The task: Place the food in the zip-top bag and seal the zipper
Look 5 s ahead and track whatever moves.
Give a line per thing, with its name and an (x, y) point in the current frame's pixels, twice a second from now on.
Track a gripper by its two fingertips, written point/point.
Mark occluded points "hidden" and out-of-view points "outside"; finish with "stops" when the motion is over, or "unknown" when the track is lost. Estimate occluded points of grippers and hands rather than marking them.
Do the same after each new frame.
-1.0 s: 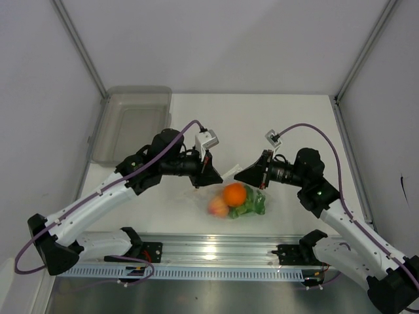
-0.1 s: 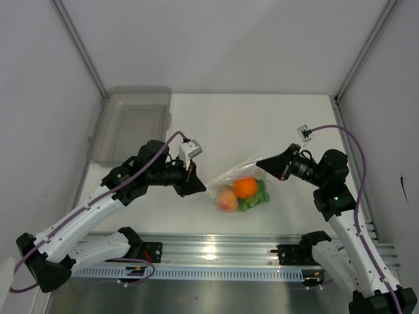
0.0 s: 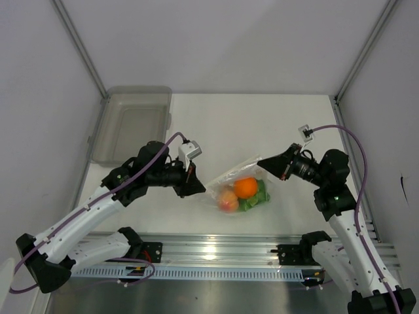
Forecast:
clear zip-top bag: (238, 187) (233, 188) (223, 192) (218, 198) (221, 196) (222, 198) (230, 199) (237, 201) (236, 203) (241, 179) (242, 161)
orange: (245, 187) (242, 188) (233, 187) (232, 187) (232, 189) (234, 194) (242, 198) (250, 203) (250, 207) (251, 185) (255, 163)
peach: (228, 201) (224, 202) (213, 204) (212, 206) (212, 206) (209, 208) (215, 205) (221, 204) (220, 206) (226, 178) (237, 155)
green lettuce: (251, 197) (244, 198) (228, 201) (224, 201) (224, 203) (223, 206) (230, 206) (235, 208) (236, 214) (232, 199) (232, 176)
robot's left gripper: (204, 188)/(205, 189) (200, 192)/(201, 192) (202, 191)/(202, 191) (202, 193)/(203, 194) (202, 194)/(203, 194) (202, 194)/(202, 194) (201, 191)/(201, 192) (199, 186)/(199, 186) (182, 173)/(199, 186) (177, 170)/(194, 183) (176, 180)/(190, 194)
robot's right gripper: (258, 161)/(258, 161) (258, 163)/(258, 163) (242, 169)/(250, 161) (213, 182)/(216, 167) (208, 190)/(208, 182) (207, 194)/(207, 193) (213, 191)/(213, 191) (223, 186)/(223, 186) (223, 188)/(223, 188) (234, 152)/(234, 152) (240, 136)/(240, 136)

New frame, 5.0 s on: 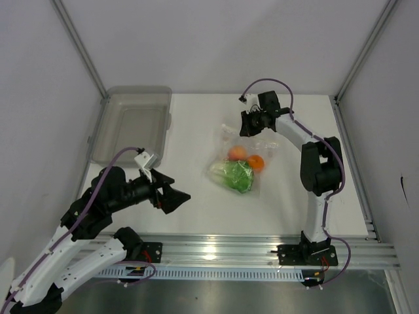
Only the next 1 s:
robot's right gripper: (241, 135)/(241, 135) (238, 127)/(256, 121) (253, 173)/(277, 175)

